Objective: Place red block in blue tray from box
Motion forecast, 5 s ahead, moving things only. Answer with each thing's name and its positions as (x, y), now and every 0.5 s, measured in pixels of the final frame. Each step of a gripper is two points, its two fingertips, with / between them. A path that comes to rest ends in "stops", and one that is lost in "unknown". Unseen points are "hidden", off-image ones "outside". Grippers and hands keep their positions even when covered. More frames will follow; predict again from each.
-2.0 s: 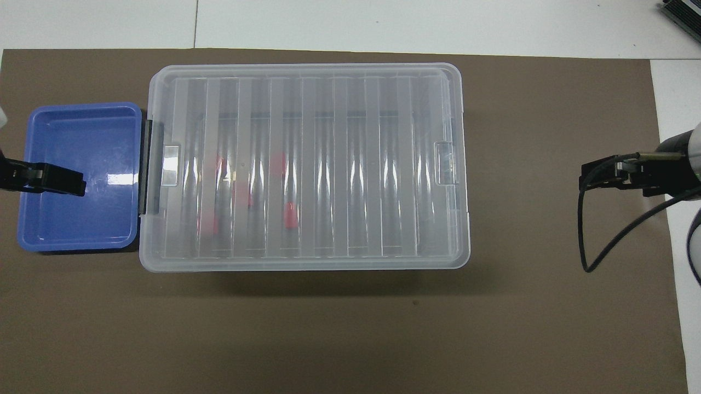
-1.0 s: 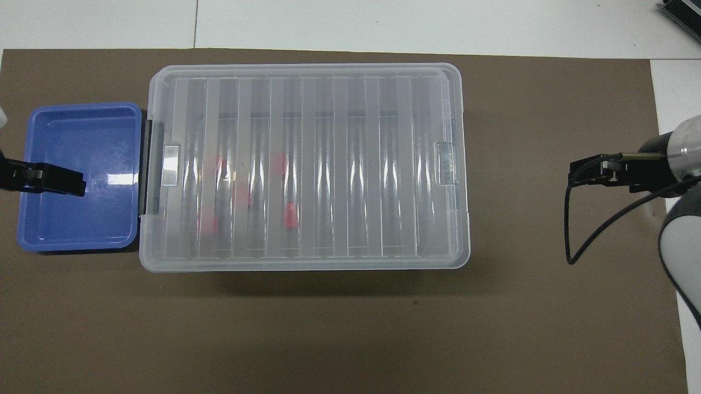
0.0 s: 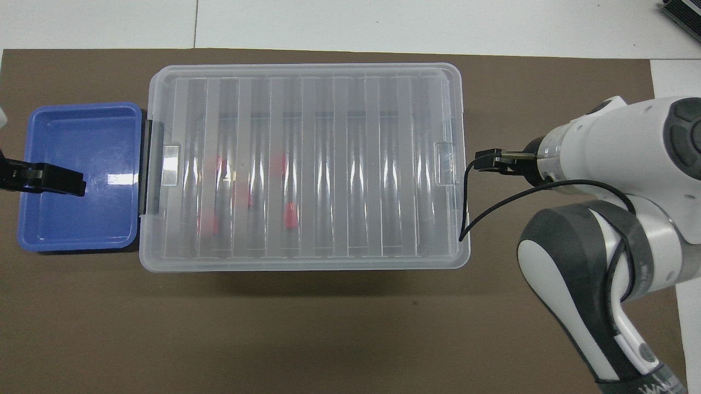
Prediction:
clear plastic box lid: (306, 166) (306, 166) (306, 166) (306, 166) (333, 166) (377, 165) (414, 165) (425, 165) stops
robot's left gripper: (77, 187)/(12, 184) (77, 187)/(12, 184) (77, 187)/(12, 184) (77, 187)/(12, 184) (77, 187)/(12, 184) (77, 187)/(12, 184) (75, 190)/(11, 187) (42, 160)/outside (145, 157)/(90, 175) (217, 173)/(169, 184) (241, 184)/(198, 192)
robot's right gripper: (532, 170)/(483, 164) (504, 174)/(457, 169) (499, 186)/(453, 183) (507, 197)/(460, 195) (533, 203)/(486, 202) (574, 194)/(528, 201) (608, 189)/(564, 204) (616, 188)/(573, 205) (625, 186)/(578, 199) (635, 189)/(579, 192) (647, 175)/(587, 174)

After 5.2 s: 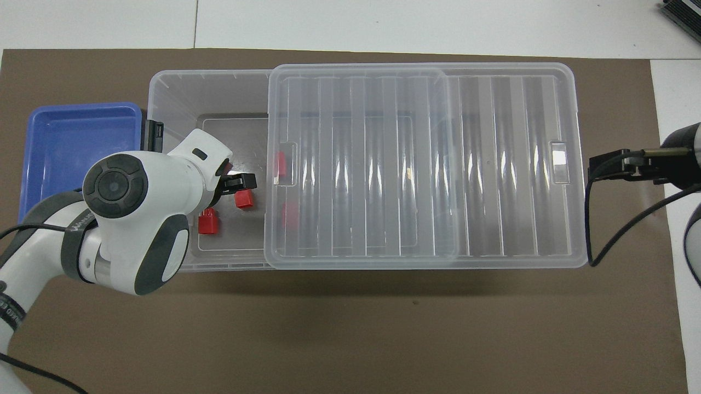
red block: (243, 195) (243, 195) (243, 195) (243, 195) (233, 187) (166, 171) (45, 161) (46, 168) (77, 182) (94, 184) (96, 184)
robot's left gripper: (244, 181)/(202, 189) (253, 186)/(215, 192) (258, 194)/(221, 200) (251, 196)/(237, 199) (245, 193)/(230, 195) (190, 177)/(172, 180) (50, 169)/(30, 169) (39, 170)/(21, 171) (81, 188)/(65, 189) (98, 188)/(83, 189) (103, 187)/(83, 189)
robot's right gripper: (654, 174)/(593, 172) (663, 176)/(602, 171) (666, 176)/(604, 171) (666, 176)/(605, 171) (667, 177)/(606, 171) (667, 177)/(606, 171) (667, 178)/(606, 172) (664, 170)/(618, 164) (637, 159)/(637, 159) (633, 161)/(632, 161) (617, 173)/(616, 173)

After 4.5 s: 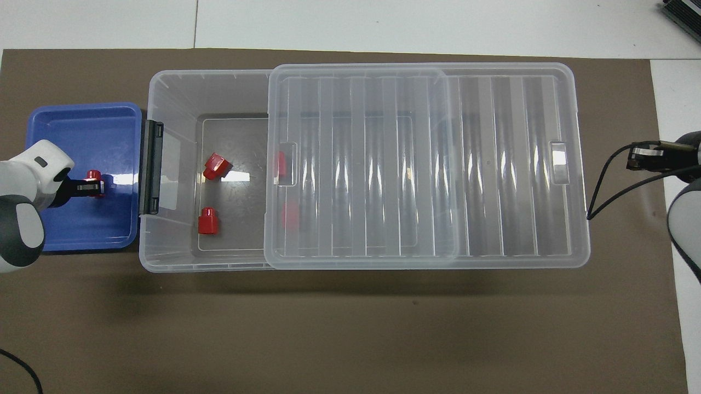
clear plastic box lid: (425, 165) (425, 165) (403, 165) (380, 165) (344, 166) (324, 166) (305, 166) stops
robot's left gripper: (98, 188)/(84, 189) (103, 187)/(82, 189) (89, 183)/(45, 186) (53, 181)/outside (54, 194)/outside (62, 191)/(2, 185) (78, 188)/(19, 182) (91, 192)/(30, 187) (103, 189)/(42, 184) (95, 188)/(33, 184) (93, 188)/(32, 184)
robot's right gripper: (632, 161)/(632, 161) (616, 173)/(615, 173) (580, 176)/(579, 176) (543, 178)/(542, 178) (506, 187)/(506, 187) (489, 192)/(489, 192) (471, 197)/(471, 197) (476, 196)/(476, 196) (531, 200)/(531, 200) (612, 191)/(575, 190) (654, 174)/(593, 171)

